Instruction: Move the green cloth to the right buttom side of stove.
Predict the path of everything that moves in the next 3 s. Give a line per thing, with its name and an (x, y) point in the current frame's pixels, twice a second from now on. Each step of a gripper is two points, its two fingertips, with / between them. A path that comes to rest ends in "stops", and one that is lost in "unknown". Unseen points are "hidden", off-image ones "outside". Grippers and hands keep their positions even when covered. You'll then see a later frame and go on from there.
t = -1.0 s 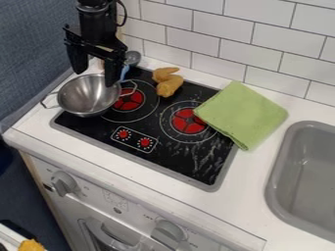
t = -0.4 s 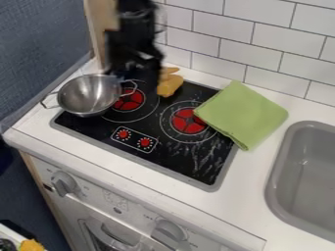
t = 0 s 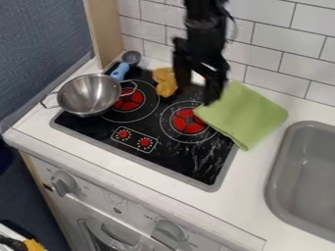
green cloth: (241, 114) (235, 119) (230, 124) (225, 129) (196, 152) (190, 157) (188, 158)
black robot gripper: (181, 90)/(208, 104) (182, 100)/(209, 116) (182, 109)/(209, 127) (183, 119)/(209, 139) (152, 148)/(176, 170) (147, 145)/(173, 169) (146, 106)/(177, 128)

